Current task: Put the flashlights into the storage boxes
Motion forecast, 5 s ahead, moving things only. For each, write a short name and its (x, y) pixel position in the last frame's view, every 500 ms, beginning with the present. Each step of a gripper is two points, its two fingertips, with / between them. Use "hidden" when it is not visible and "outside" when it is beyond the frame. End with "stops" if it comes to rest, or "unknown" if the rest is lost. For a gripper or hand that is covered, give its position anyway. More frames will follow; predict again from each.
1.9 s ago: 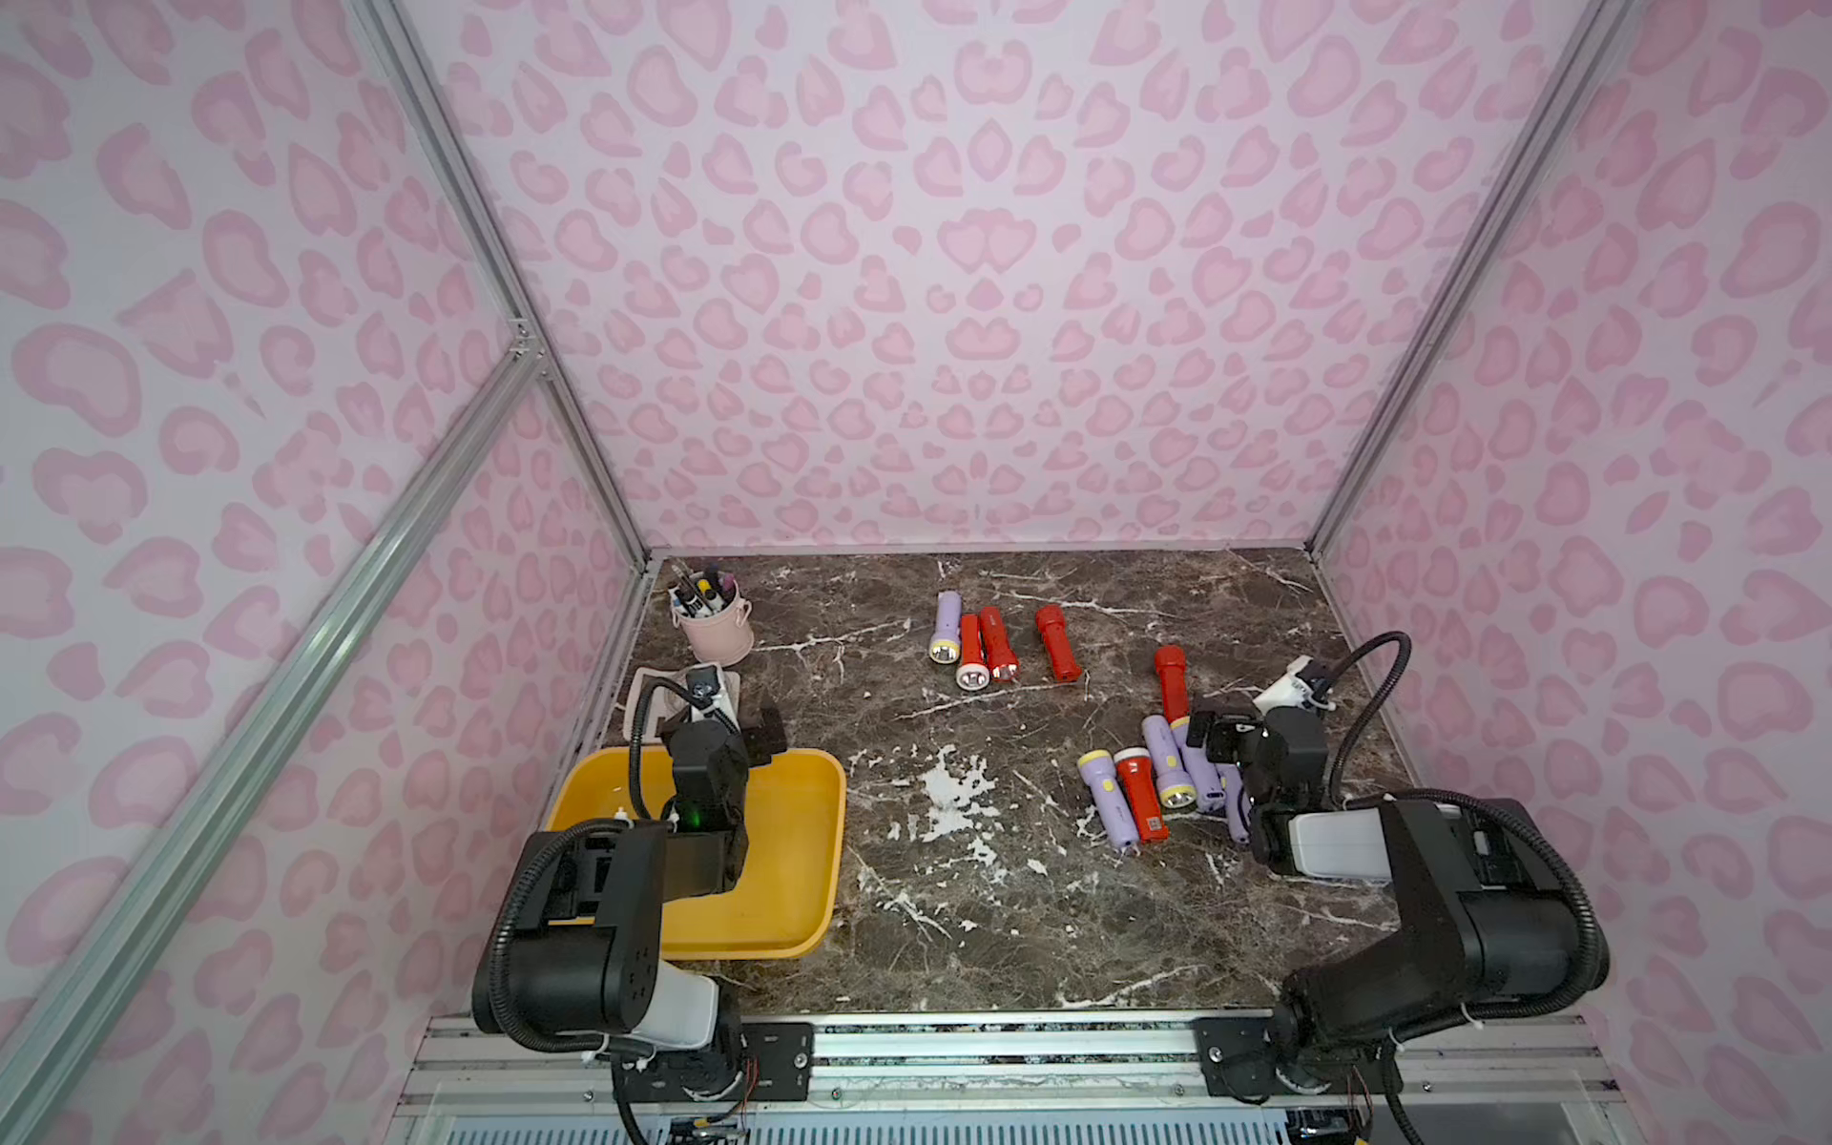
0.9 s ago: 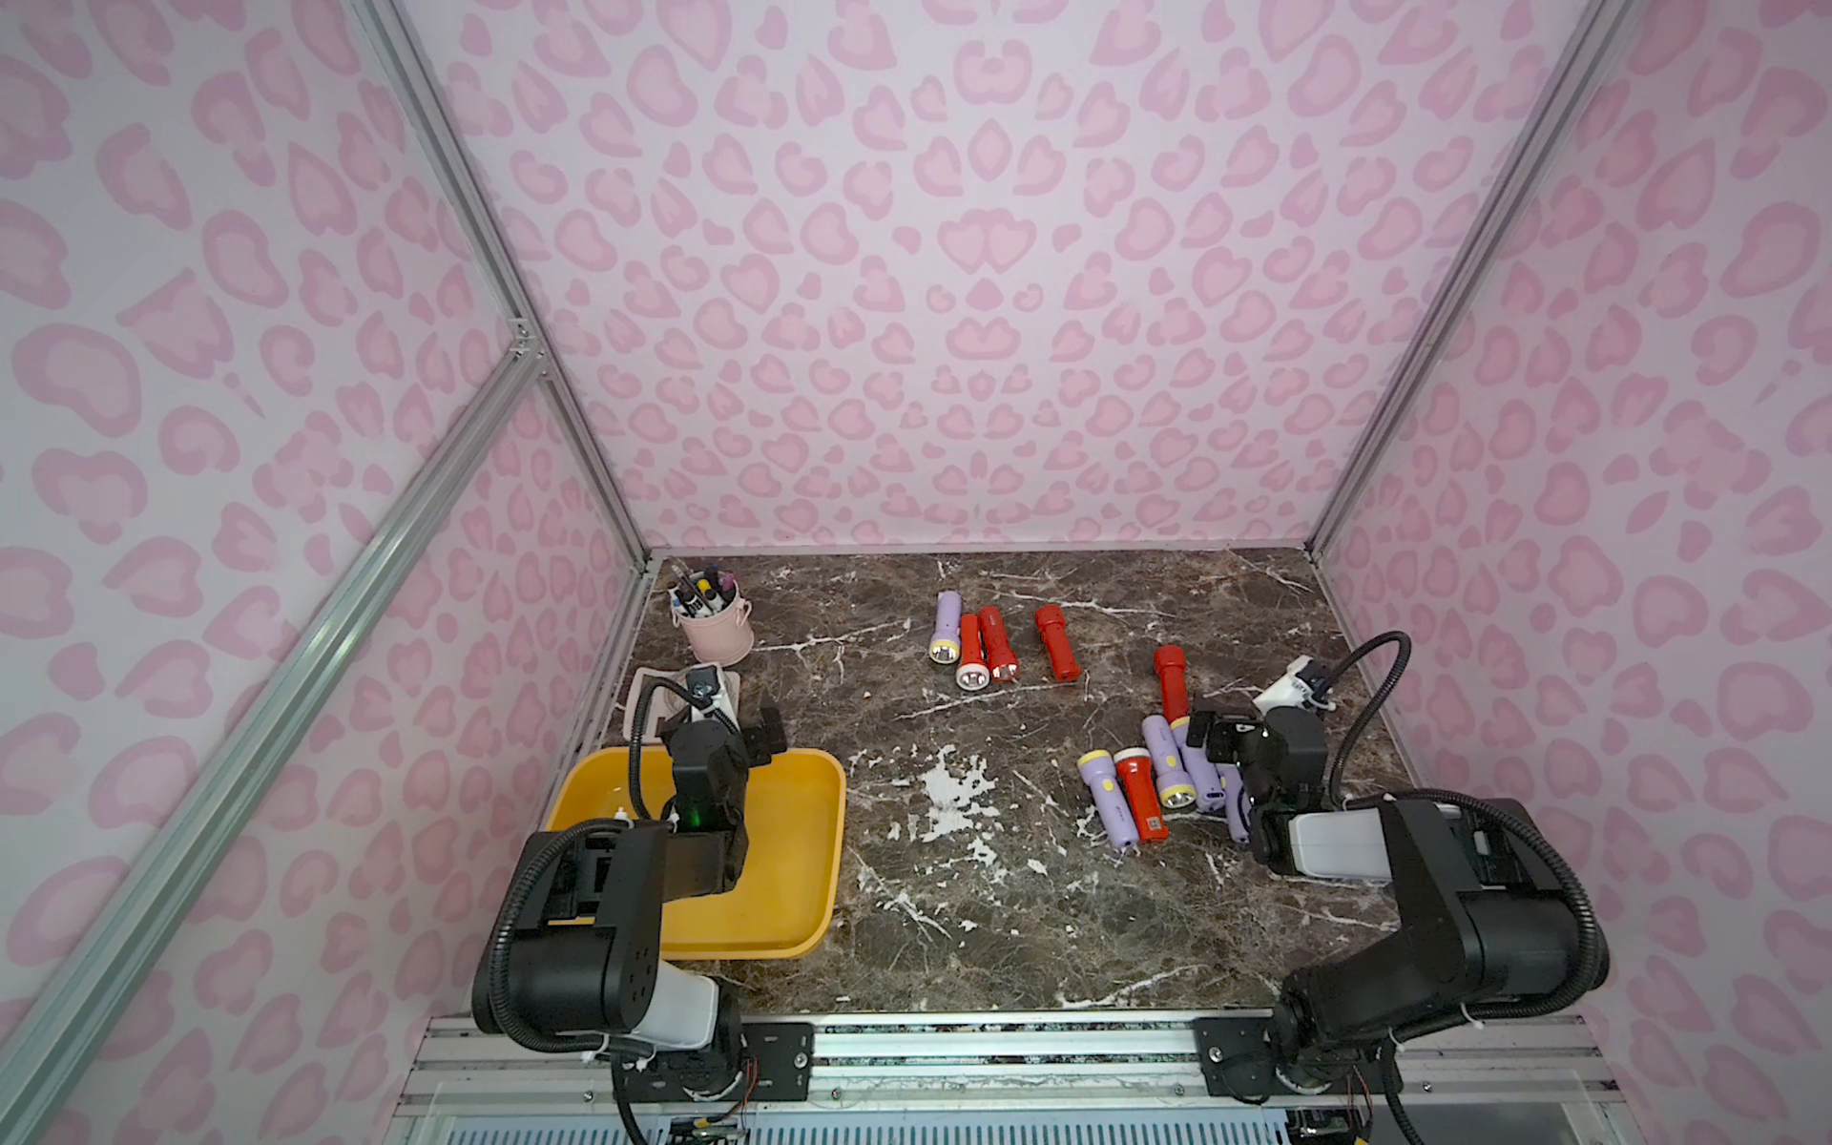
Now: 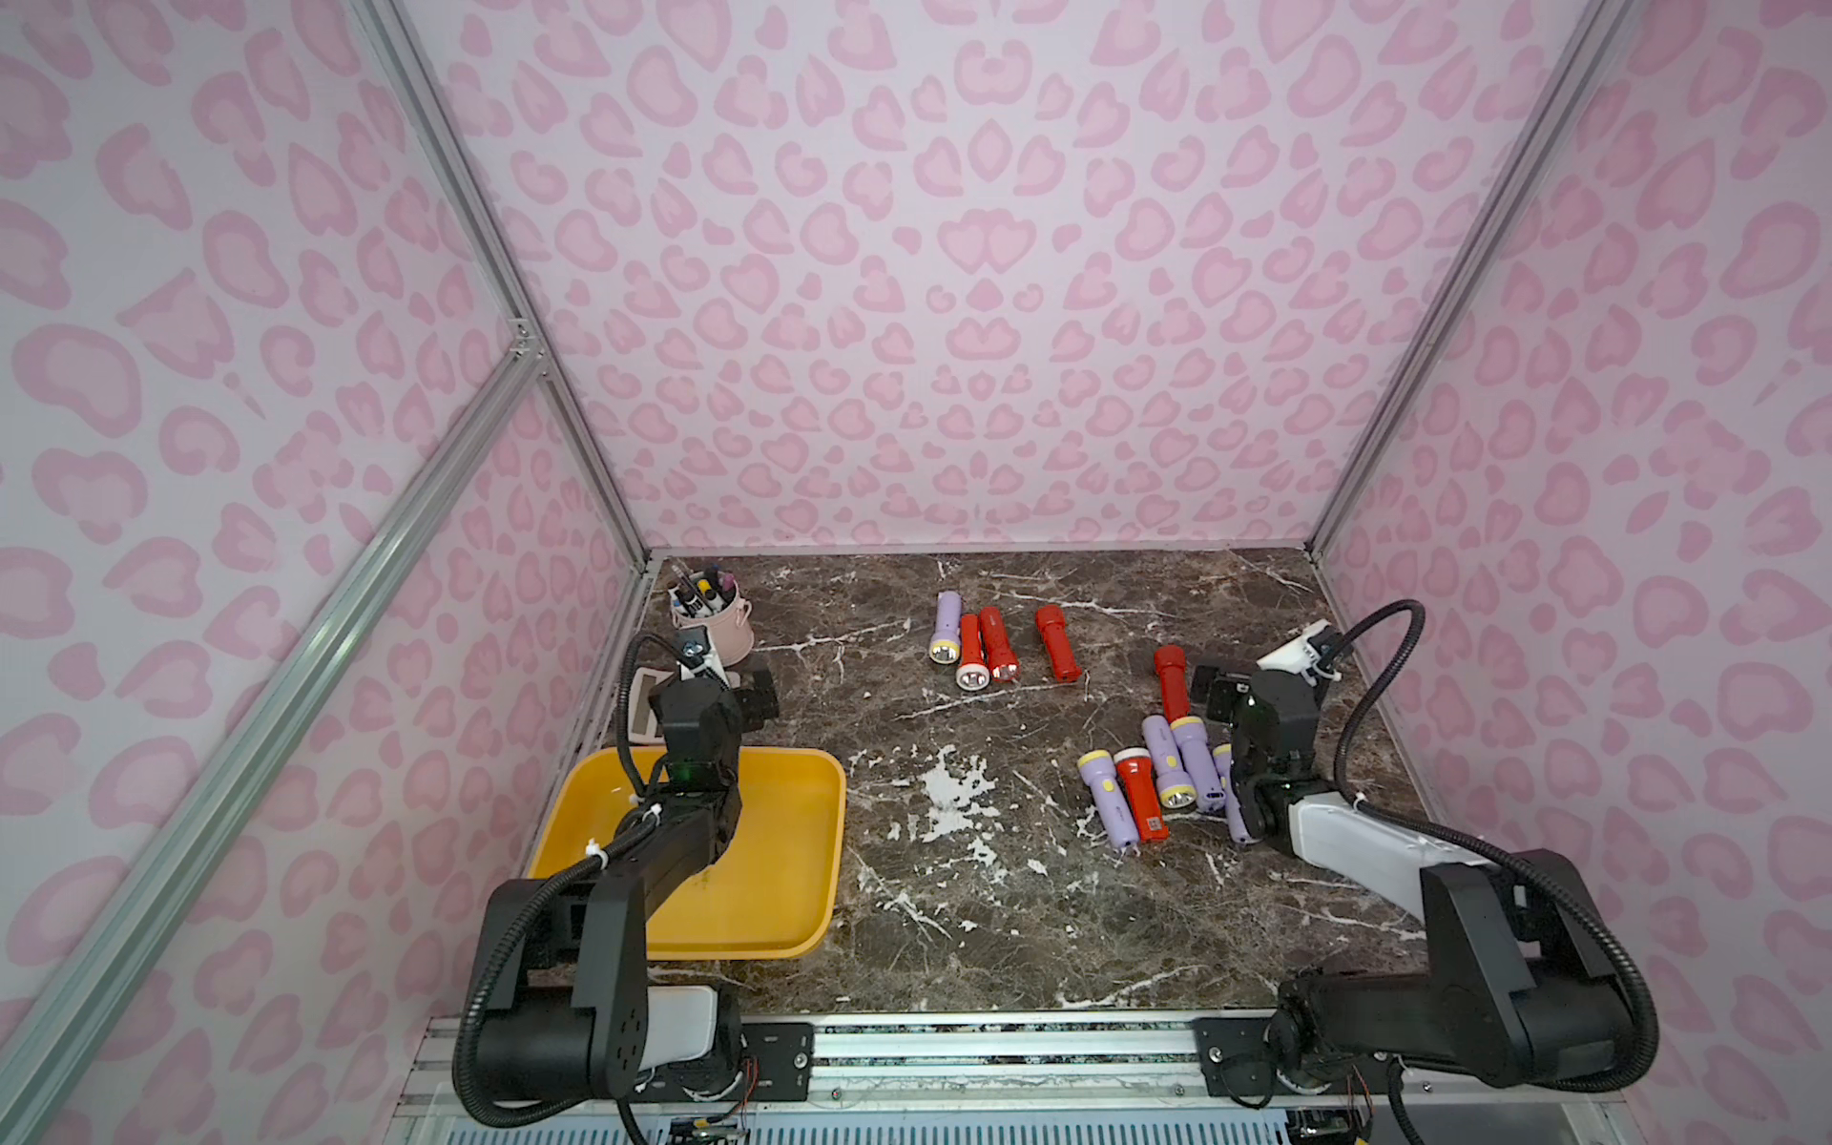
yellow storage tray: (693, 850) (693, 850) (693, 850) (720, 843) (798, 809) (853, 784) stops
robot's left gripper: (687, 671)/(759, 660) (760, 677)/(825, 672) (784, 786)/(840, 777) (853, 805)/(877, 804) (950, 768)/(956, 769) (989, 751)/(1004, 751) (942, 721)/(979, 723) (721, 749)/(763, 735) (694, 780)/(734, 764) (728, 764)/(771, 746) (779, 760)/(822, 750)
robot's right gripper: (1215, 650)/(1293, 662) (1182, 623)/(1259, 633) (1144, 657)/(1217, 661) (1143, 679)/(1215, 682) (1169, 683)/(1242, 693) (1164, 682)/(1233, 695) (1114, 648)/(1171, 652) (1007, 718)/(1059, 710) (985, 740)/(1032, 733) (1009, 650)/(1057, 645) (1043, 630)/(1082, 625)

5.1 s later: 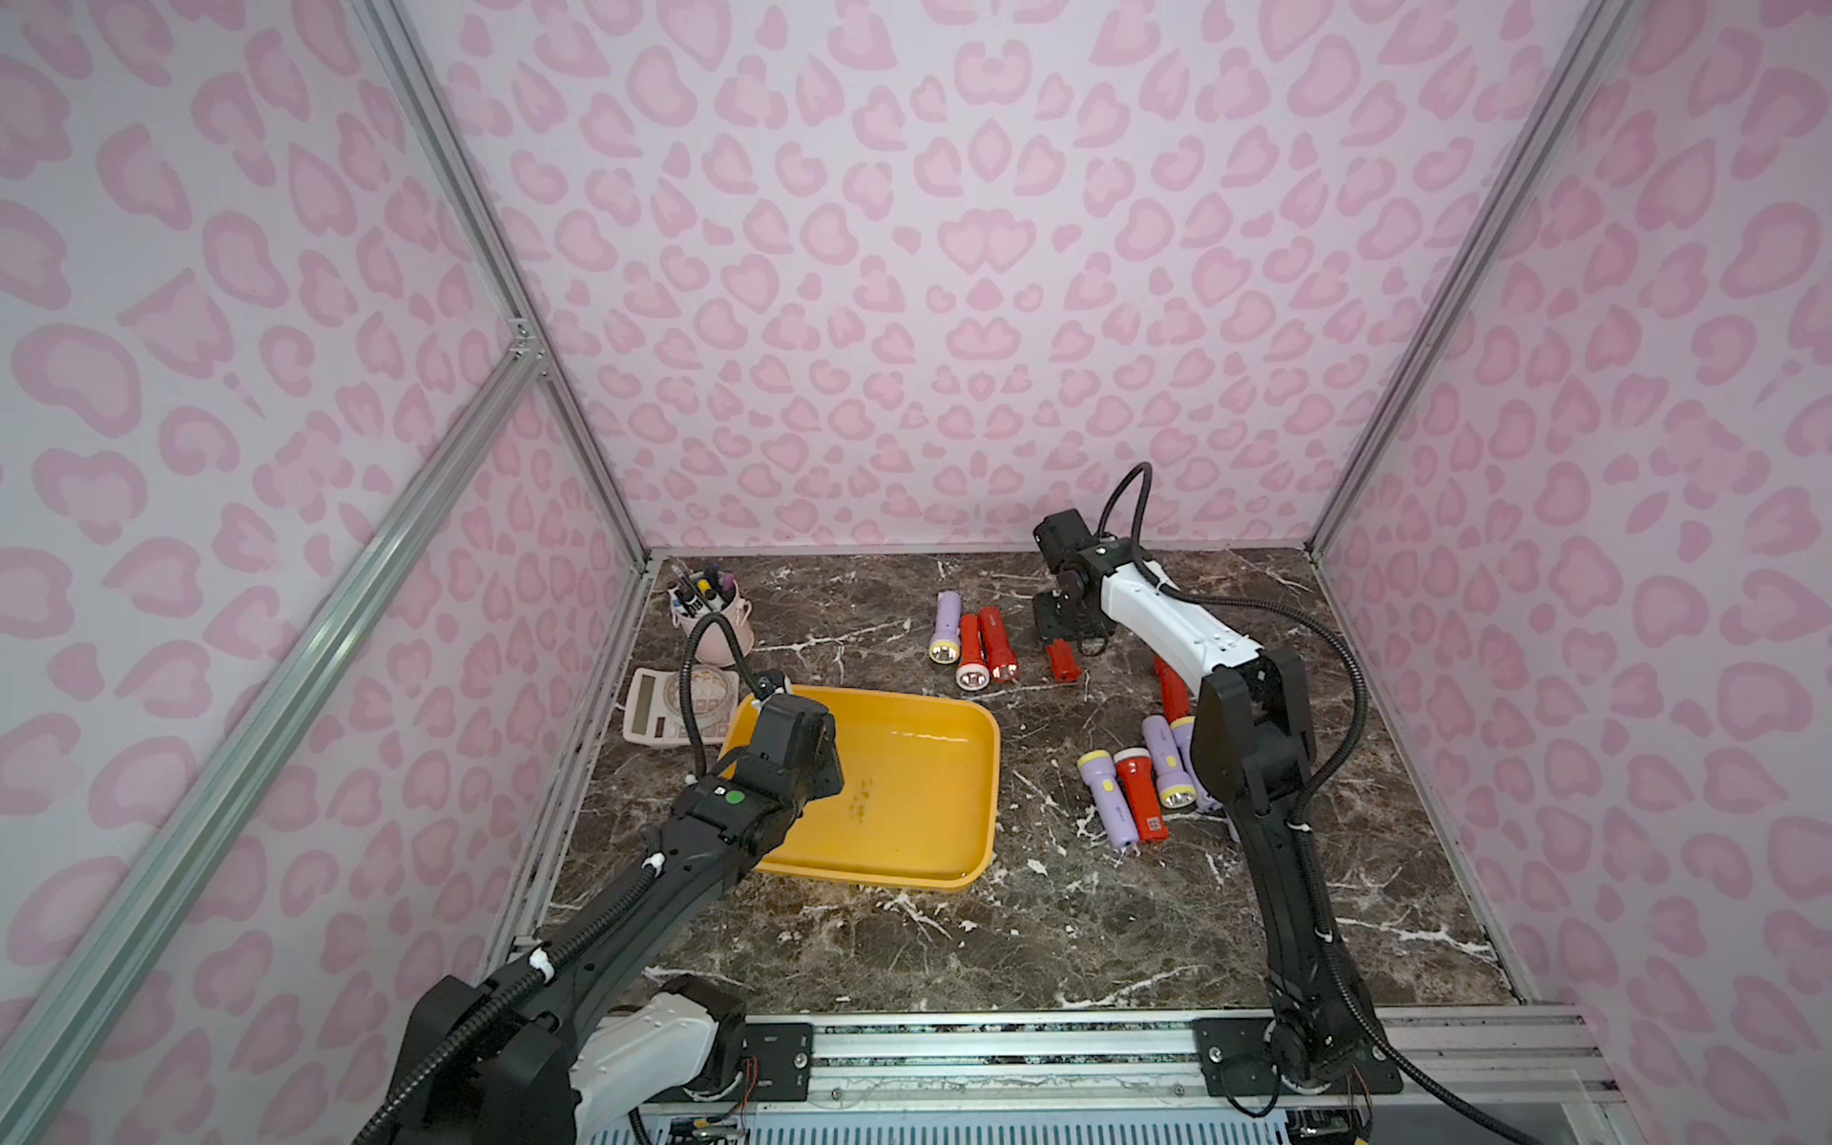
purple flashlight: (945, 627) (945, 627) (945, 627) (945, 627) (945, 627) (943, 627) (936, 627) (933, 627) (919, 607) (856, 713) (796, 784)
robot's left gripper: (785, 757)/(828, 747) (831, 743)/(875, 739) (862, 680)/(909, 678) (905, 610)/(944, 608) (917, 619)/(954, 616) (917, 624)/(953, 622) (919, 627)/(954, 624) (927, 624)/(949, 621) (912, 605)/(936, 603) (839, 699)/(867, 699) (772, 776)/(802, 775)
robot's right gripper: (1046, 632)/(1085, 627) (1043, 645)/(1079, 641) (1047, 639)/(1108, 634) (1065, 666)/(1132, 661) (1056, 670)/(1122, 666) (1059, 671)/(1125, 667) (1065, 679)/(1130, 676) (1070, 681)/(1135, 679) (1070, 688)/(1136, 686) (1048, 711)/(1112, 704) (1034, 733)/(1097, 723)

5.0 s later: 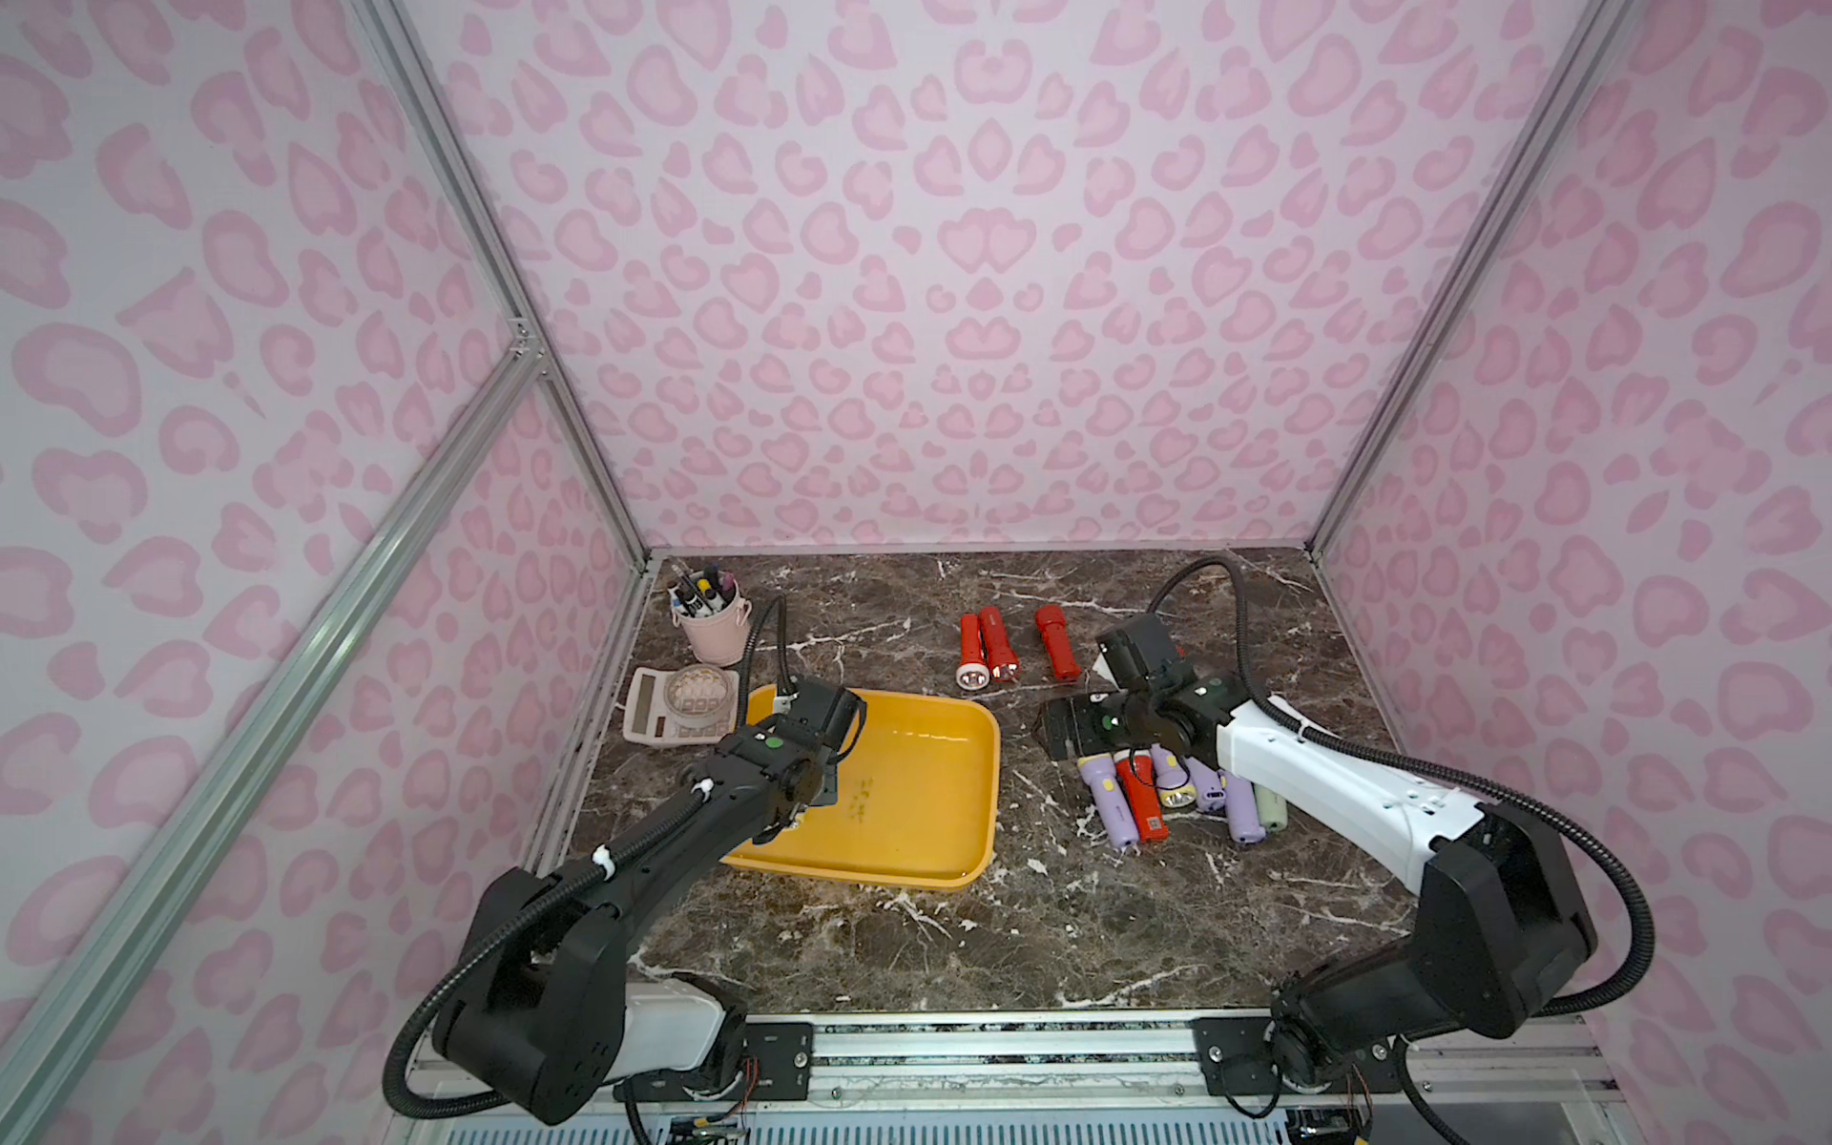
purple flashlight: (796, 784) (790, 776) (777, 780) (764, 781) (759, 781) hidden (759, 781) (759, 781) hidden hidden hidden
robot's left gripper: (772, 776)/(802, 775) (763, 768)/(790, 770) (756, 765)/(788, 770) (764, 728)/(802, 733) (868, 626)/(911, 627) (937, 614)/(975, 611) (949, 640)/(983, 636) stops
robot's right gripper: (1034, 733)/(1097, 723) (1051, 732)/(1115, 723) (1043, 720)/(1107, 711) (1043, 717)/(1107, 707) (1062, 707)/(1127, 699) (1072, 698)/(1137, 690) (1083, 702)/(1150, 696) (1091, 704)/(1157, 699) stops

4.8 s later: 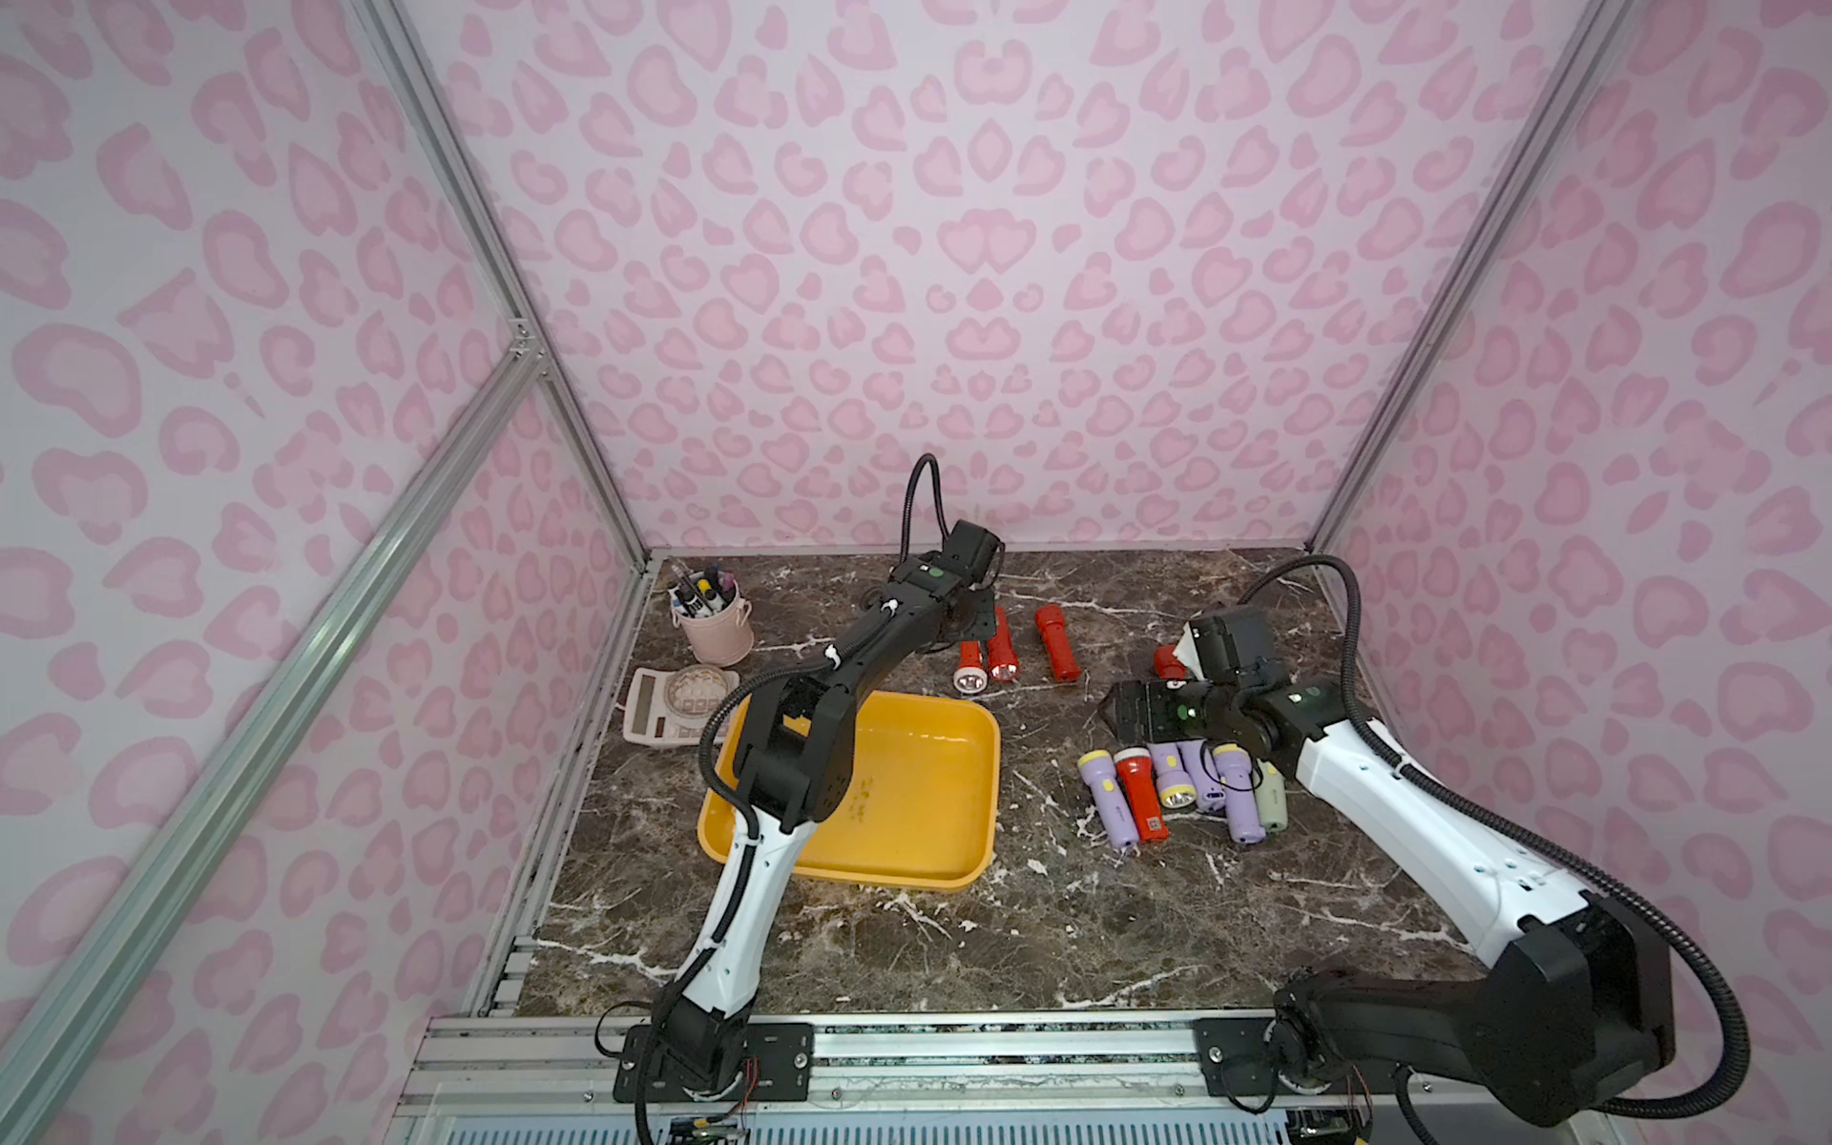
red flashlight with white head: (967, 653) (967, 653) (967, 642) (960, 639) (910, 696) (855, 768) (831, 791) (811, 794) (787, 796) hidden hidden
robot's left gripper: (956, 624)/(982, 622) (957, 647)/(983, 646) (964, 643)/(984, 642) (961, 621)/(981, 621) (904, 676)/(926, 677) (841, 766)/(864, 768) (814, 772)/(835, 776) (801, 761)/(839, 769) (880, 682)/(919, 688) (960, 635)/(997, 636) (989, 623)/(1024, 622)
robot's right gripper: (1100, 710)/(1166, 705) (1106, 713)/(1172, 710) (1107, 714)/(1173, 712) (1104, 714)/(1169, 712) (1093, 710)/(1157, 706) (1063, 731)/(1127, 719) (1061, 736)/(1126, 723) (1059, 731)/(1124, 718) (1066, 728)/(1133, 716) (1095, 727)/(1164, 719) (1108, 725)/(1177, 721)

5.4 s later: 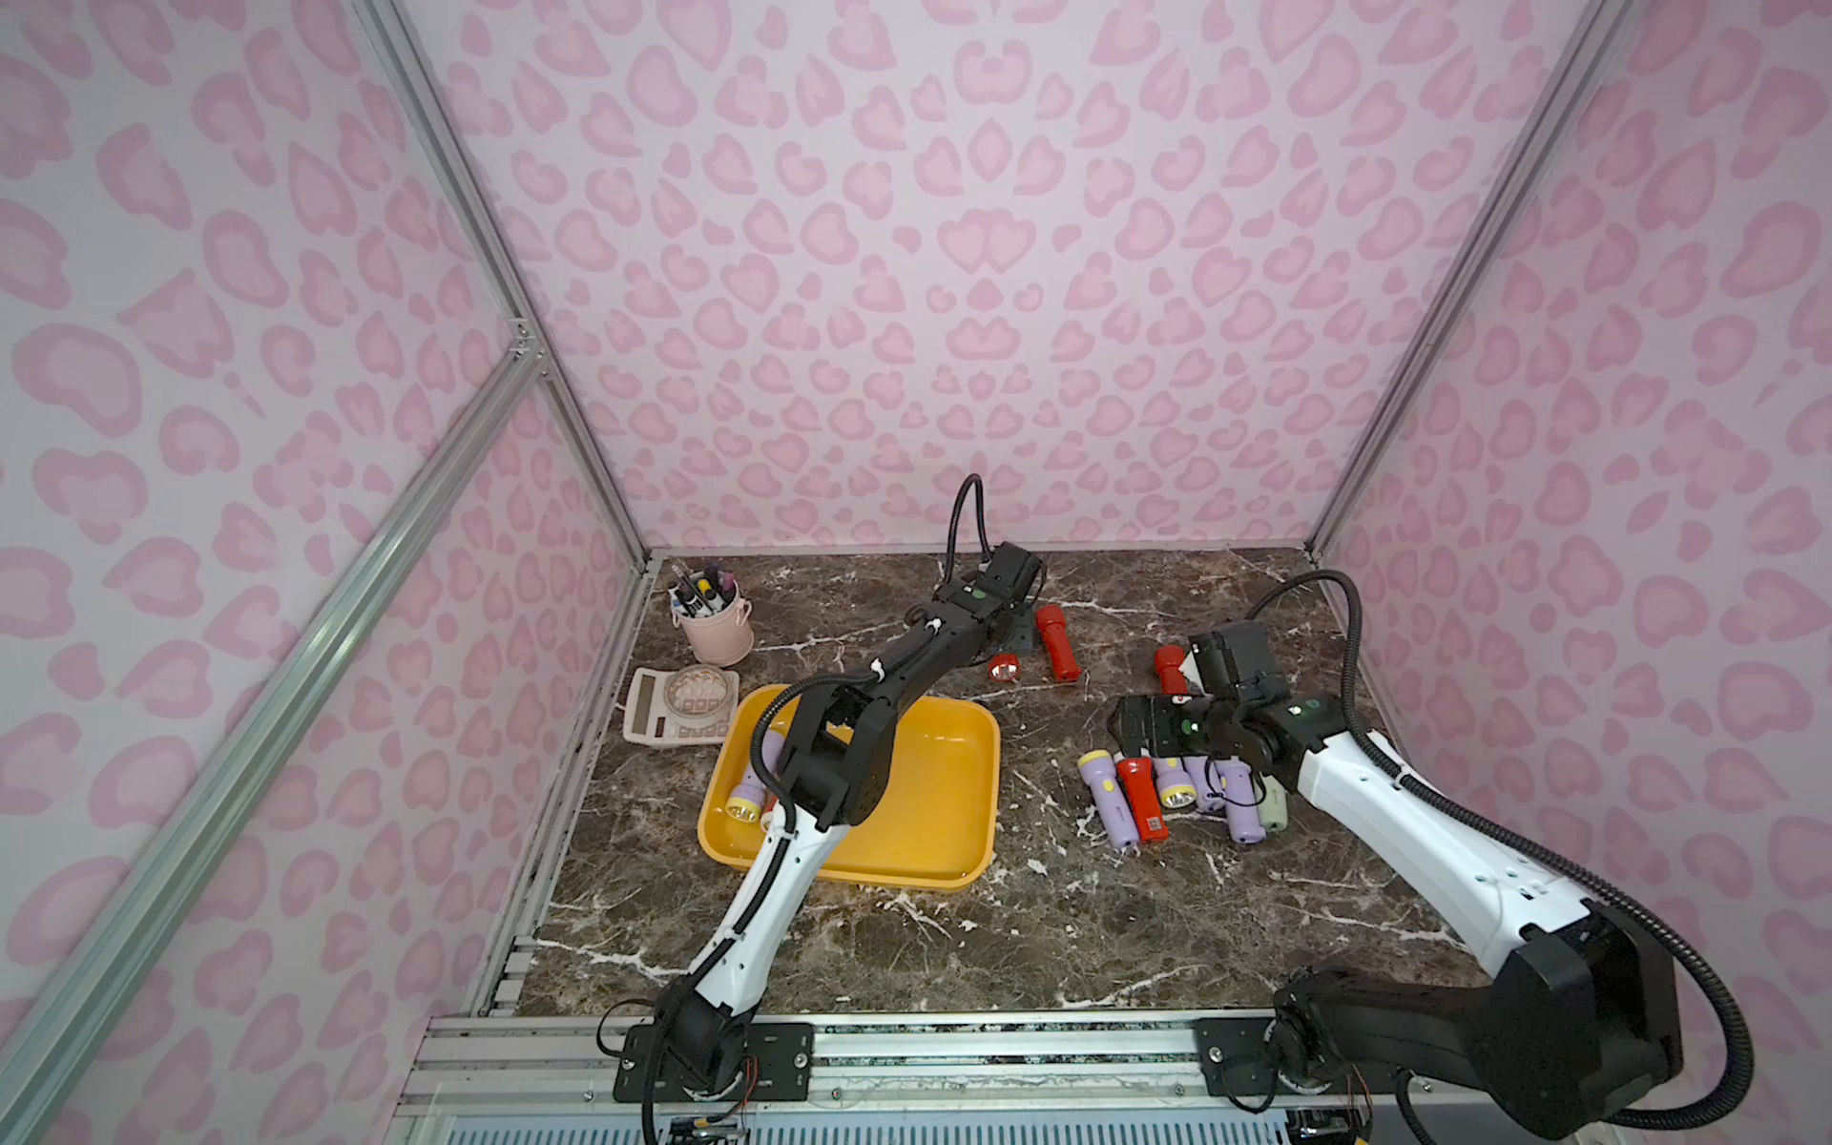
yellow storage tray: (856, 784) (856, 784) (856, 784) (856, 784) (856, 784) (856, 784) (856, 784) (856, 784) (856, 784) (862, 783) (897, 773)
slim red flashlight: (999, 641) (996, 644) (993, 633) (964, 657) (910, 727) (853, 807) (841, 797) (839, 793) (877, 785) (910, 776) (942, 761)
robot's left gripper: (986, 632)/(1022, 631) (985, 640)/(1011, 639) (991, 633)/(1014, 633) (972, 636)/(998, 639) (878, 733)/(905, 736) (830, 796)/(857, 799) (810, 785)/(837, 786) (807, 766)/(849, 766) (797, 764)/(844, 763) (823, 781)/(868, 782) (836, 774)/(880, 775)
robot's right gripper: (1109, 725)/(1177, 723) (1111, 725)/(1178, 724) (1111, 723)/(1178, 723) (1105, 726)/(1171, 725) (1062, 752)/(1127, 741) (1043, 761)/(1110, 745) (1047, 760)/(1115, 744) (1022, 779)/(1084, 762) (985, 786)/(1023, 775) (985, 771)/(1006, 766) (1022, 736)/(1038, 735)

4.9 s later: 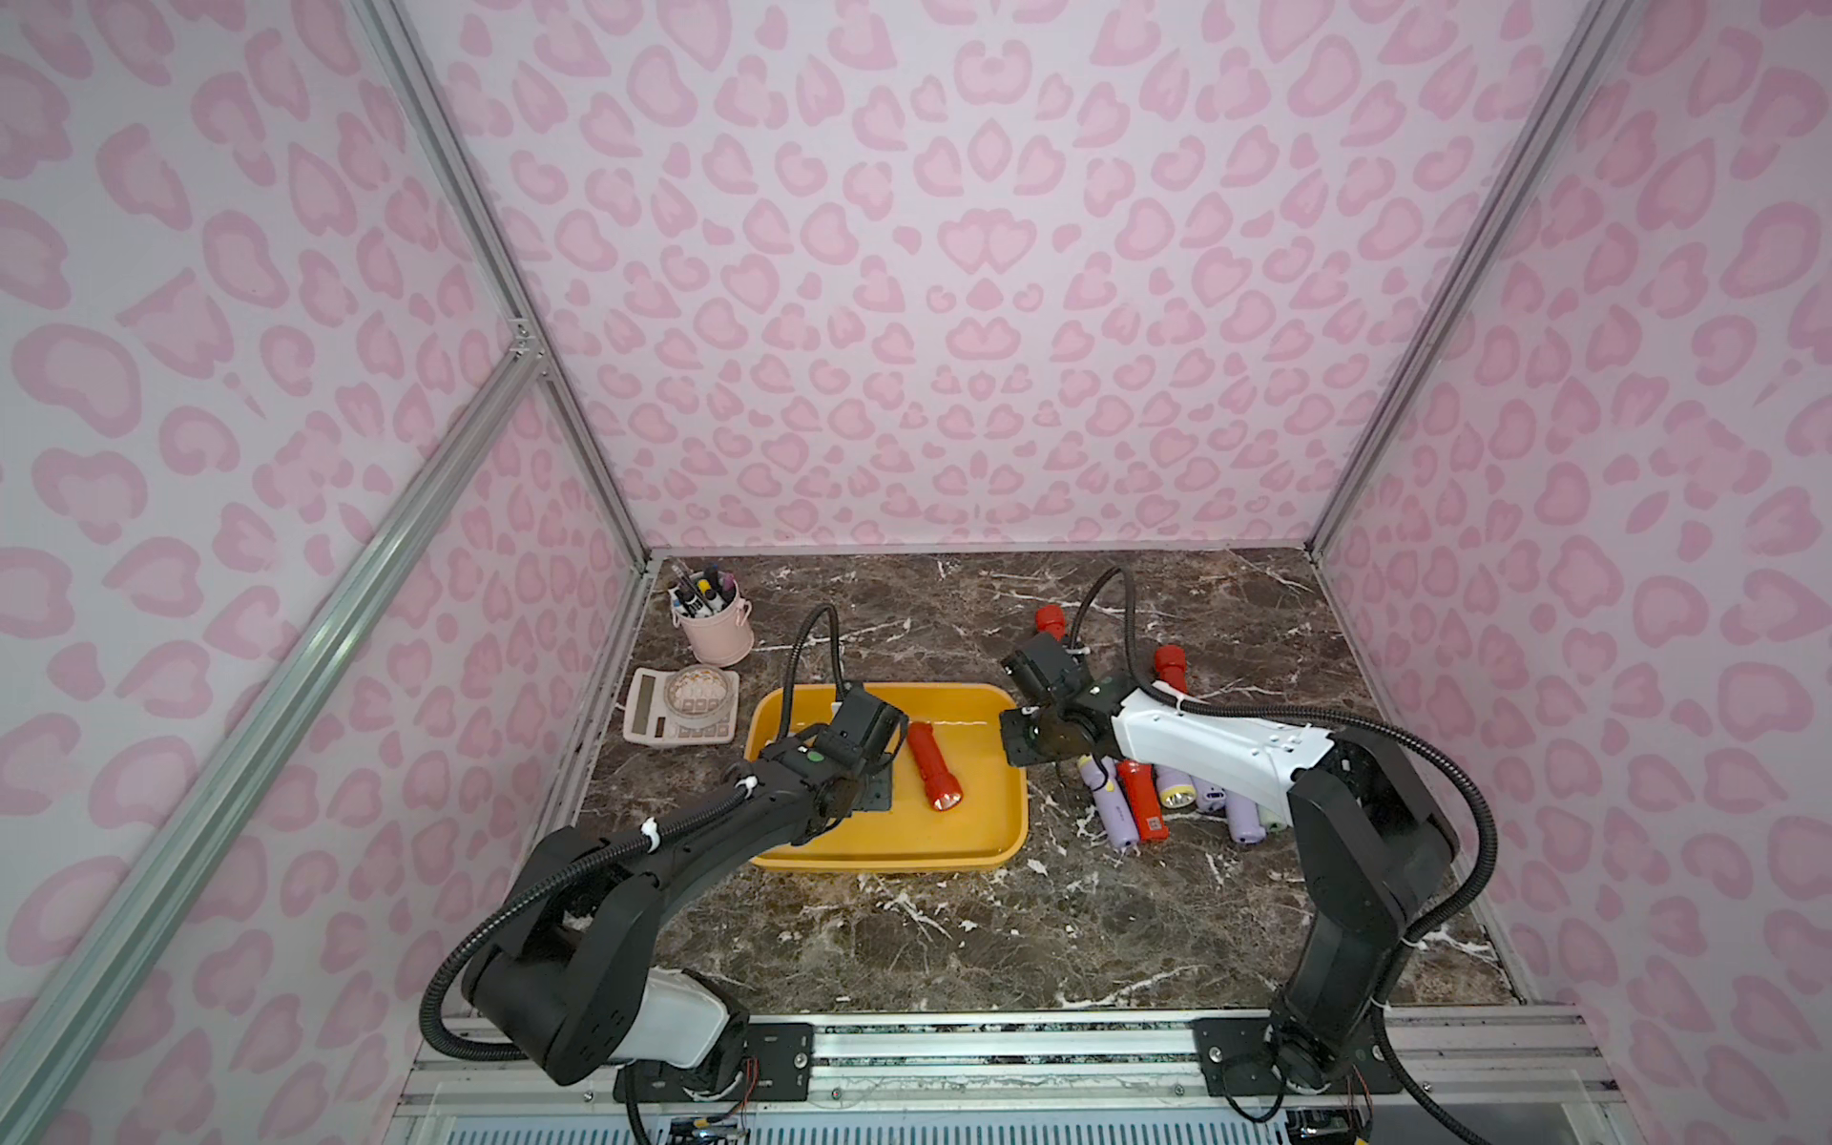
yellow storage tray: (887, 776) (933, 764) (934, 758) (930, 741) stops
purple flashlight: hidden (824, 781) (827, 772) (827, 750) (827, 750) hidden hidden hidden hidden hidden (821, 744)
slim red flashlight: (933, 764) (976, 750) (976, 746) (976, 736) (976, 736) (982, 736) (976, 737) (948, 741) (908, 770) (893, 770) (879, 770)
robot's left gripper: (833, 776)/(878, 778) (851, 756)/(893, 759) (854, 709)/(895, 710) (856, 675)/(894, 675) (907, 673)/(951, 674) (947, 721)/(992, 721) (953, 722)/(990, 722) (939, 726)/(965, 728) (882, 759)/(909, 763) (863, 753)/(901, 758) (887, 701)/(930, 705)
robot's right gripper: (1013, 743)/(1028, 741) (1052, 721)/(1067, 720) (1052, 722)/(1067, 721) (1049, 709)/(1067, 708) (1030, 705)/(1096, 697) (1067, 727)/(1136, 718) (1089, 733)/(1159, 727) (1082, 730)/(1152, 724) (1062, 726)/(1131, 718) stops

